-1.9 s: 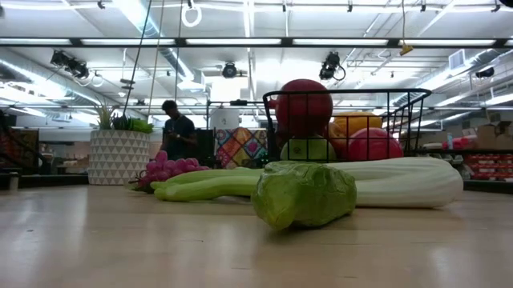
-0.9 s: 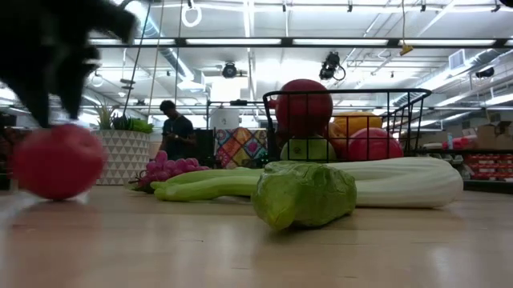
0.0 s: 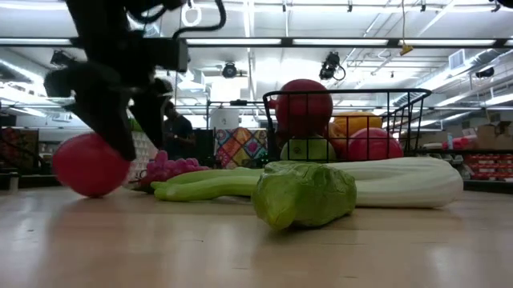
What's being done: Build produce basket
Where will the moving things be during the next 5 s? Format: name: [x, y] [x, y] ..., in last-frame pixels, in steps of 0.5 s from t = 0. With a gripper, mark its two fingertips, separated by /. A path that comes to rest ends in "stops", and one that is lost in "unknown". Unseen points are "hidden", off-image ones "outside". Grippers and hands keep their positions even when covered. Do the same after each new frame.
red round fruit: [91, 165] [63, 166] [63, 166] [97, 167] [107, 169] [101, 169] [97, 169] [161, 98] [225, 28] [265, 3] [289, 7]
robot's left gripper: [162, 148]/[132, 160] [108, 100]/[77, 74] [19, 142]/outside [145, 142]/[130, 144] [133, 176]/[115, 174] [129, 180]/[111, 178] [125, 181]/[109, 178] [128, 171]/[107, 163] [241, 45]/[235, 23] outside outside/[299, 26]
robot's right gripper: outside outside outside outside outside outside outside outside outside [356, 1]/[349, 19] [363, 25]/[357, 39]

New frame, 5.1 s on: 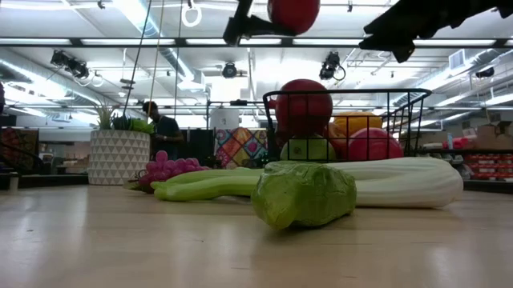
red round fruit: [293, 8] [299, 1] [299, 0] [296, 7] [296, 3] hidden hidden hidden hidden [305, 62] [316, 76]
robot's left gripper: outside/[298, 31] outside/[301, 24] outside/[308, 12] [311, 1]/outside [307, 15]/outside outside [309, 12]/outside [289, 41]/[306, 1] [281, 51]/[302, 22] [308, 65]/[329, 39] [313, 85]/[336, 65]
robot's right gripper: [365, 30]/[360, 43] [366, 37]/[362, 48] [364, 35]/[360, 46] [362, 29]/[358, 40] outside/[371, 4] outside outside outside/[390, 2] outside/[405, 5] outside/[416, 12] [414, 10]/[403, 27]

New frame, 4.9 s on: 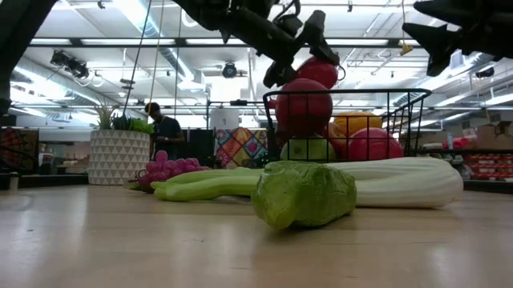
red round fruit: [317, 74] [310, 84] [323, 95] [322, 108] [330, 116] [336, 118] stops
robot's left gripper: [315, 84]/[338, 62] [308, 92]/[331, 75] [320, 100]/[344, 85] [321, 109]/[344, 103] [329, 116]/[351, 116] [344, 106]/[365, 101] [338, 80]/[361, 84] [294, 46]/[316, 56] [250, 48]/[263, 43] [235, 63]/[217, 36] [268, 79]/[262, 47]
robot's right gripper: [414, 6]/[403, 24] [412, 15]/[401, 35] [412, 14]/[401, 34] [412, 14]/[401, 34] [412, 14]/[401, 34] [412, 14]/[401, 34] [413, 14]/[401, 33] [412, 14]/[401, 33] [412, 13]/[401, 32] [413, 10]/[402, 30] [414, 8]/[402, 28]

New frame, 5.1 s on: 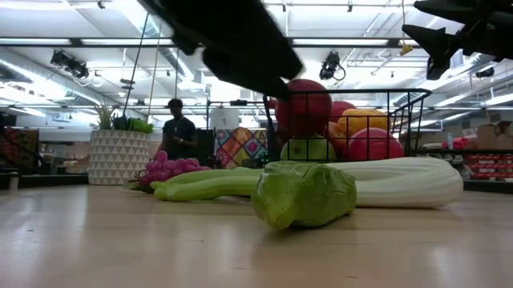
green wrinkled gourd: [304, 194] [304, 194] [293, 191] [271, 188] [271, 188] [273, 183] [269, 186] [269, 187] [271, 186] [281, 115] [265, 37]
robot's left gripper: [287, 93]/[295, 68] [326, 128]/[391, 108] [310, 175]/[376, 181] [285, 182]/[329, 206] [275, 189]/[302, 219] [279, 175]/[287, 192] [281, 115]/[288, 112] [263, 162]/[276, 168] [249, 201]/[256, 209] [262, 141]/[266, 139] [259, 30]/[246, 53]

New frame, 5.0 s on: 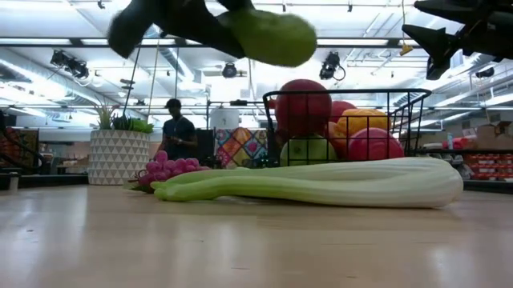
green wrinkled gourd: [265, 37] [285, 30] [252, 0] [239, 10] hidden hidden [252, 31] [256, 65] [260, 26] [248, 34] [290, 44]
robot's left gripper: [259, 30]/[246, 53] [271, 28]/[253, 53] [272, 9]/[261, 11] [261, 25]/[261, 10] outside outside [260, 26]/outside [249, 91]/[257, 71] [254, 48]/[244, 53] [255, 32]/[232, 59] [294, 47]/[300, 53]

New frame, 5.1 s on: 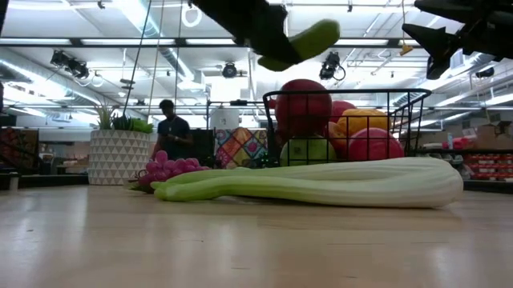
green wrinkled gourd: [299, 46] [293, 74] [306, 82] hidden hidden hidden hidden hidden hidden hidden hidden
robot's left gripper: [291, 55]/[300, 59] [288, 86]/[297, 83] [295, 106]/[303, 107] [293, 121]/[298, 127] [291, 120]/[298, 125] [297, 118]/[306, 122] [294, 93]/[303, 100] [261, 80]/[267, 94] [222, 98]/[223, 104] [181, 129]/[187, 141] [176, 155]/[176, 171]

